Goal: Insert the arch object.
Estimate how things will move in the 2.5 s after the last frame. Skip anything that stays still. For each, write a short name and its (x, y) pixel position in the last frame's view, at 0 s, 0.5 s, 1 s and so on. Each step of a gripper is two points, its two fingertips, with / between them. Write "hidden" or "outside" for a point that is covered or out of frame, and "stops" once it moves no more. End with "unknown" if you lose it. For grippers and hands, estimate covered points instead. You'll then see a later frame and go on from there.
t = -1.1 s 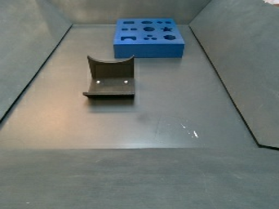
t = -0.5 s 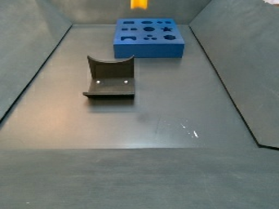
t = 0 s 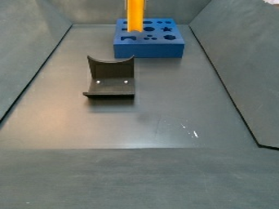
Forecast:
yellow arch peg: (135, 14) (136, 17) (130, 20) (127, 21) (128, 25) (129, 29)
robot gripper: (126, 10)/(145, 10) (126, 14)/(145, 14) (120, 16)/(139, 16) (118, 18)/(136, 18) (118, 21)/(137, 21) (119, 26)/(138, 26)

